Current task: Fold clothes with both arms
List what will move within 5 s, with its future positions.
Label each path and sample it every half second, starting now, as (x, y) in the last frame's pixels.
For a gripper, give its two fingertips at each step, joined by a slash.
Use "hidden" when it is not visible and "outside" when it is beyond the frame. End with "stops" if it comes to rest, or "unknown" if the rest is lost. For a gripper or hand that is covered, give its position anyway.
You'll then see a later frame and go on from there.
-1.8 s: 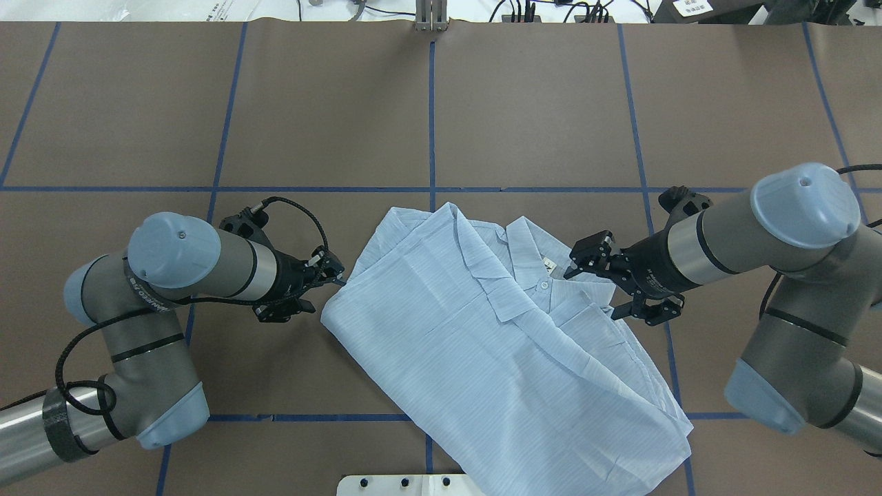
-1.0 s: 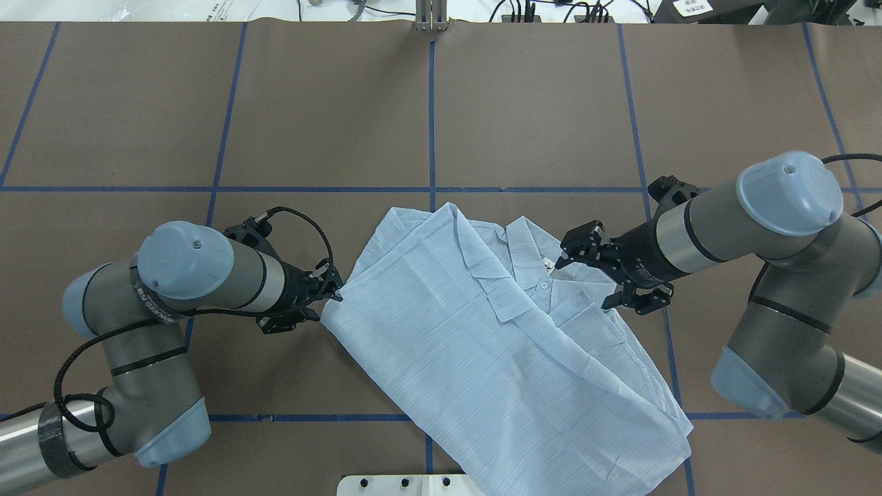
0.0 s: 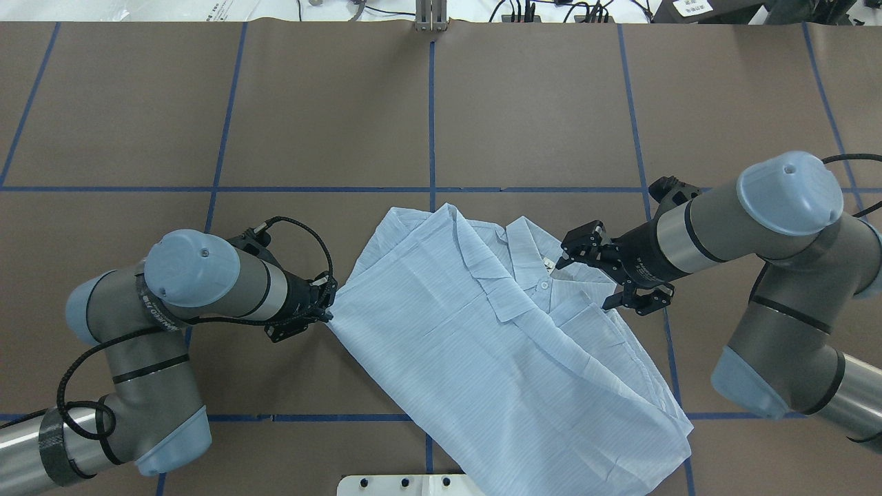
light blue shirt: (504, 351) (493, 345) (438, 313) (388, 276) (375, 262) stops
robot's left gripper: (325, 318)/(329, 314) (306, 299)/(307, 299) (274, 211)/(274, 211) (276, 119)/(277, 119) (266, 109)/(281, 97) (228, 131)/(246, 117) (213, 139)/(233, 125) stops
robot's right gripper: (559, 266)/(602, 303) (558, 266)/(601, 303) (555, 265)/(598, 302) (551, 263)/(594, 300) (505, 241)/(547, 276) (449, 298)/(500, 310) (427, 314)/(478, 309) (429, 318)/(479, 307) (493, 325)/(544, 312) (514, 328)/(567, 318) (473, 344)/(527, 355)

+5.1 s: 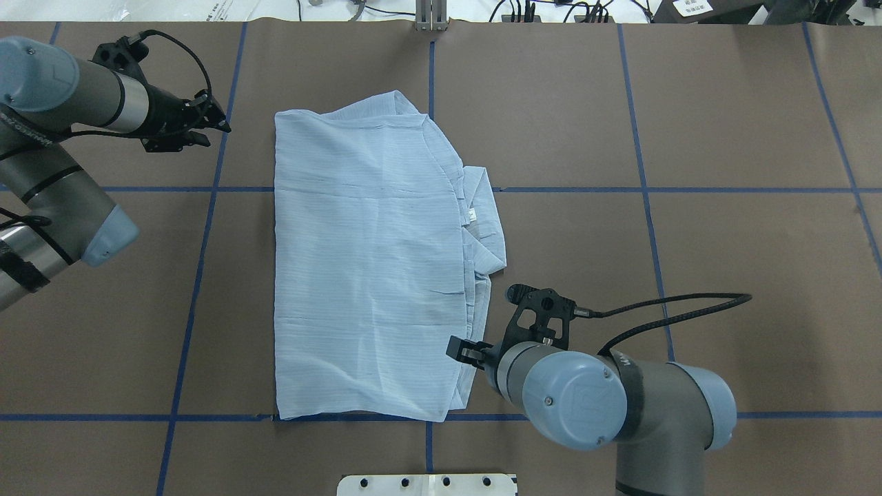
robot's left gripper: (208, 141)/(228, 128) (208, 140)/(227, 127) (205, 142)/(224, 128) (204, 142)/(224, 128) (205, 142)/(224, 129) (204, 142)/(224, 129) (205, 141)/(224, 128) (204, 140)/(223, 127) (204, 140)/(223, 126) (199, 183)/(214, 163) (245, 305)/(257, 278)
robot's right gripper: (467, 347)/(521, 361) (450, 366)/(492, 403) (437, 369)/(473, 410) (435, 373)/(470, 413) (437, 375)/(471, 413) (439, 377)/(468, 411) (444, 384)/(462, 404) (450, 393)/(451, 395) (448, 395)/(448, 395) (451, 394)/(451, 395) (455, 393)/(456, 393)

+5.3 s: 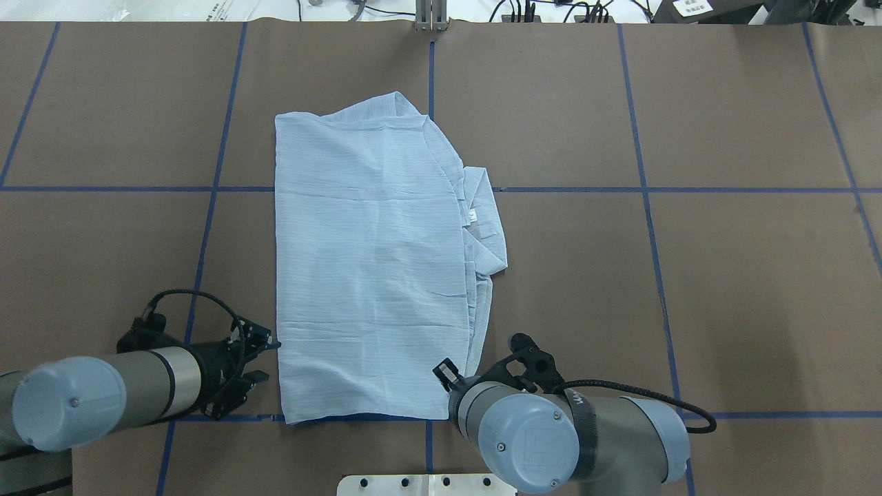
light blue shirt: (375, 262) (375, 262) (375, 262) (375, 262) (376, 262) (379, 263) (383, 264) (390, 281) (391, 271) (390, 251) (389, 240)
robot's left gripper: (264, 369)/(276, 341) (279, 415)/(291, 385) (282, 426)/(294, 397) (292, 424)/(301, 401) (296, 412)/(296, 412) (303, 410)/(303, 410) (296, 385)/(296, 385) (292, 402)/(292, 402) (305, 401)/(305, 401) (300, 299)/(300, 298) (295, 223)/(296, 223)
robot's right gripper: (456, 392)/(456, 392) (456, 390)/(456, 391) (456, 390)/(456, 390) (456, 389)/(456, 390) (458, 389)/(458, 390) (461, 385)/(461, 386) (468, 371)/(469, 371) (480, 377)/(480, 378) (482, 359)/(482, 360) (471, 266)/(471, 266) (451, 196)/(451, 196)

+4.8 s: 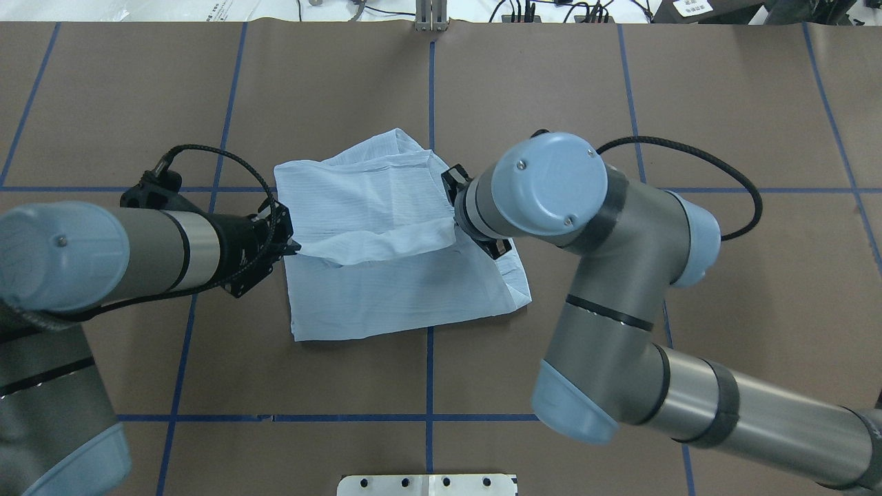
light blue shirt: (391, 244) (386, 234) (384, 226) (382, 222) stops
robot's left gripper: (295, 251)/(295, 250) (295, 199)/(296, 199) (295, 168)/(295, 168) (286, 150)/(286, 150) (281, 153)/(285, 147) (262, 152)/(279, 132) (223, 152)/(247, 139) (118, 145)/(159, 143) (6, 141)/(49, 159) outside outside
robot's right gripper: (461, 222)/(462, 223) (438, 167)/(438, 167) (425, 137)/(426, 138) (423, 126)/(423, 126) (416, 118)/(421, 125) (418, 88)/(448, 122) (479, 92)/(518, 121) (583, 118)/(632, 133) (700, 157)/(756, 157) (828, 182)/outside outside

